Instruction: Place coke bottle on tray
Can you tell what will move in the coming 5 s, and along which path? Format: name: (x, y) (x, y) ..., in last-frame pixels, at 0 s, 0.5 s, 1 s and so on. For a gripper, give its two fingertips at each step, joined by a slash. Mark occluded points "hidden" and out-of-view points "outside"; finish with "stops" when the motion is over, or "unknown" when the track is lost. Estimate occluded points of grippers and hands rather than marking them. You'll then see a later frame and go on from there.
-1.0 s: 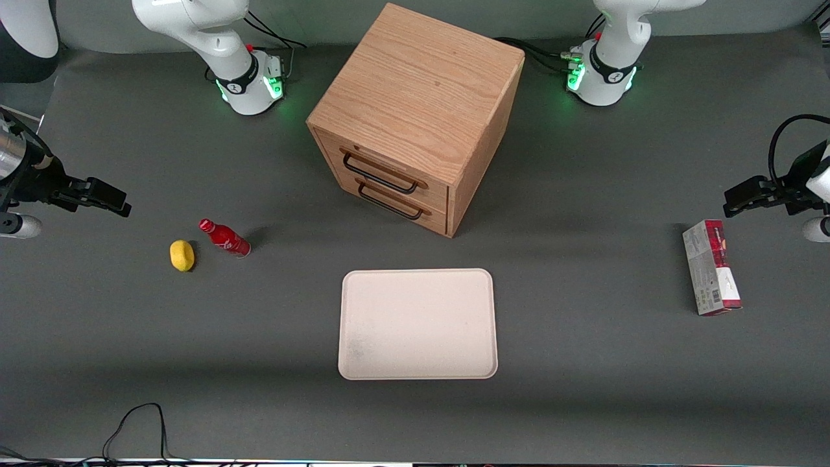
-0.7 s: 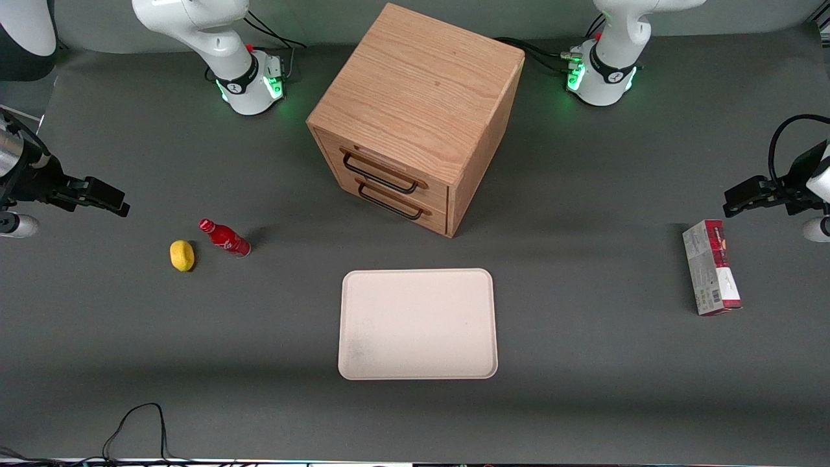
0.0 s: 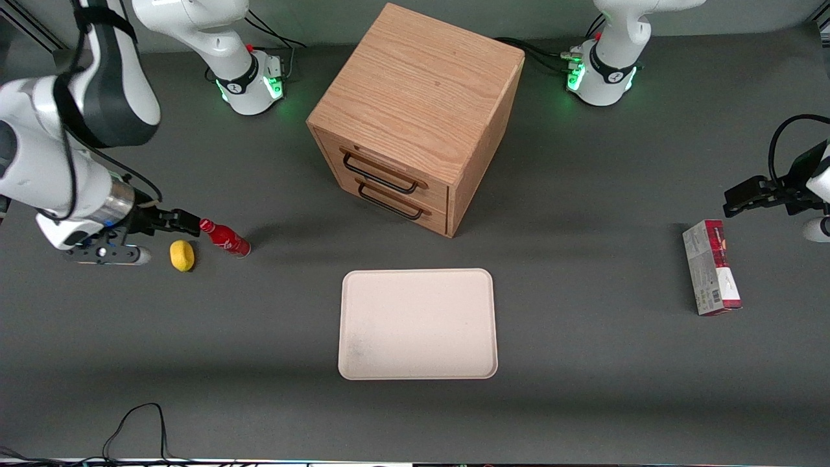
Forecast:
red coke bottle: (226, 239) (226, 239) (226, 239) (226, 239) (223, 245) (191, 243) (208, 259) (254, 282) (297, 308) (336, 337) (348, 345)
gripper: (155, 231)/(197, 232) (185, 237)/(222, 238) (196, 232)/(230, 233) (203, 230)/(228, 231) (206, 235)/(219, 235) (167, 234)/(182, 235) (183, 250)/(199, 252) (240, 265)/(257, 267) (288, 304)/(304, 307) (326, 330)/(341, 332) (331, 336)/(345, 338)

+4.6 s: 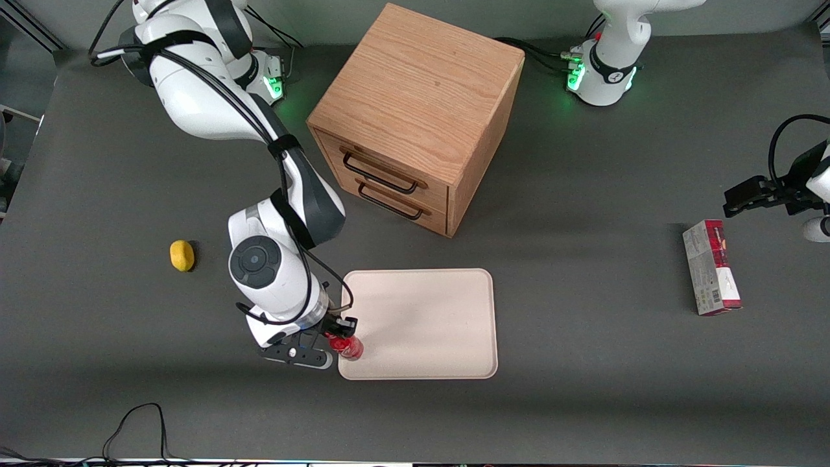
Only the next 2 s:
gripper: (329, 333)/(344, 335) (331, 335)/(345, 338) (331, 335)/(347, 338) (314, 336)/(352, 345) (214, 303)/(257, 312)

